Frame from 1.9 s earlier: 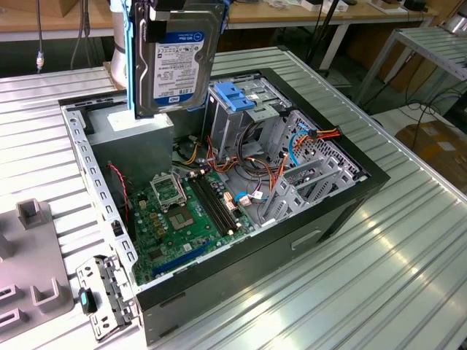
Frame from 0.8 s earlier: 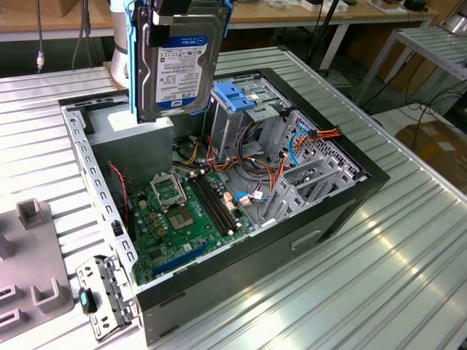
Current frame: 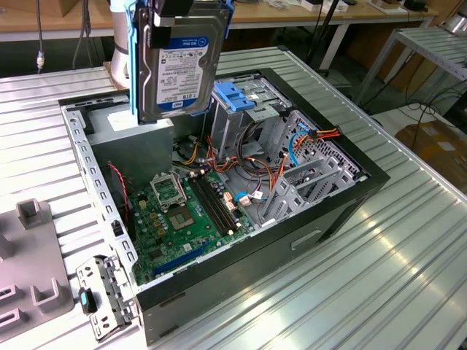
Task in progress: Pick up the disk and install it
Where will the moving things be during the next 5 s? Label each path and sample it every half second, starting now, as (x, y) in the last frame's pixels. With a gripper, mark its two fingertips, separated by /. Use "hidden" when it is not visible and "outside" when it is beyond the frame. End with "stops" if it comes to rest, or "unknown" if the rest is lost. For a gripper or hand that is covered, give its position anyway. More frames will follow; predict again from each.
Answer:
hard disk in blue caddy: (179, 62) (180, 63) (182, 65) (185, 69) (187, 71) (189, 74) (191, 76) (194, 79) (200, 85) (206, 90) (212, 96)
gripper: (152, 34)/(162, 47) (153, 35)/(162, 49) (154, 37)/(164, 51) (157, 40)/(167, 55) (160, 45)/(171, 60) (162, 47)/(173, 62) (164, 49)/(174, 64) (165, 50)/(176, 65) (166, 52)/(177, 67) (168, 54)/(179, 69) (179, 64)/(191, 81)

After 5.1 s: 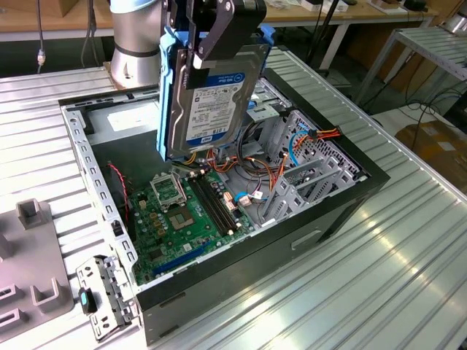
hard disk in blue caddy: (213, 97) (213, 97) (214, 98) (215, 100) (217, 103) (220, 104) (226, 105) (237, 104) (251, 102) (259, 100) (263, 100)
gripper: (183, 67)/(195, 84) (187, 71)/(199, 87) (187, 71)/(199, 87) (189, 73)/(201, 90) (191, 76)/(203, 93) (193, 77)/(205, 94) (197, 78)/(210, 95) (214, 77)/(227, 94) (231, 76)/(244, 91) (239, 75)/(252, 90) (242, 75)/(255, 90)

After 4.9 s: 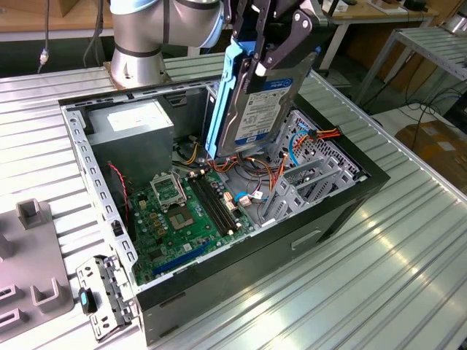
hard disk in blue caddy: (263, 100) (266, 103) (271, 107) (278, 108) (287, 108) (292, 112) (298, 115) (304, 119) (311, 121) (319, 122) (324, 126)
gripper: (241, 75)/(254, 90) (245, 78)/(258, 94) (250, 85)/(263, 100) (259, 86)/(272, 101) (267, 85)/(281, 100) (272, 85)/(285, 100) (279, 93)/(293, 109) (286, 96)/(300, 111) (298, 99)/(312, 113) (307, 101)/(321, 116) (314, 102)/(328, 117)

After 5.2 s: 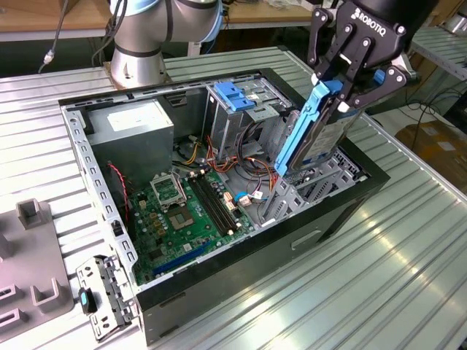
hard disk in blue caddy: (325, 127) (329, 130) (331, 132) (332, 133) (332, 133) (332, 134) (332, 135) (331, 135) stops
gripper: (317, 106)/(331, 120) (321, 109)/(335, 124) (325, 110)/(339, 124) (329, 111)/(343, 125) (327, 111)/(340, 125) (326, 112)/(339, 125) (325, 114)/(338, 127) (324, 116)/(336, 130) stops

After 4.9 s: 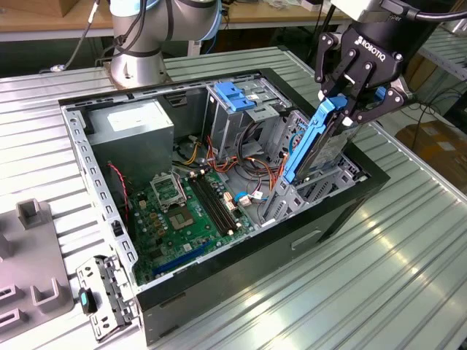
hard disk in blue caddy: (329, 138) (330, 137) (330, 137) (330, 137) (330, 139) (330, 141) (329, 143) (328, 144) (327, 146) (327, 147) (326, 149)
gripper: (322, 119)/(335, 132) (322, 118)/(335, 132) (324, 116)/(336, 130) (324, 116)/(337, 130) (325, 117)/(338, 131) (324, 119)/(337, 133) (323, 121)/(336, 135) (322, 123)/(335, 137) (322, 124)/(334, 138) (321, 126)/(333, 140) (320, 128)/(332, 142)

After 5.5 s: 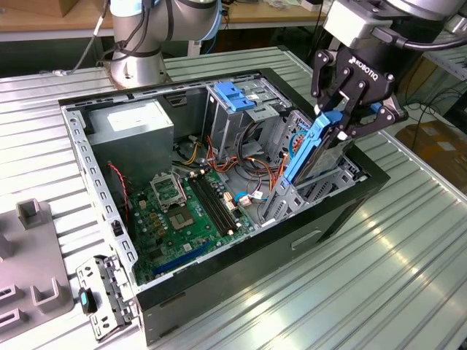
hard disk in blue caddy: (325, 151) (323, 153) (322, 155) (321, 158) (320, 159) (311, 172) (299, 189) stops
gripper: (319, 130)/(331, 144) (317, 132)/(329, 146) (316, 134)/(328, 148) (315, 137)/(327, 150) (313, 140)/(325, 153) (313, 140)/(325, 153) (311, 139)/(326, 156) (311, 146)/(322, 158) (316, 154)/(317, 155) (319, 158)/(319, 158) (318, 158)/(319, 158)

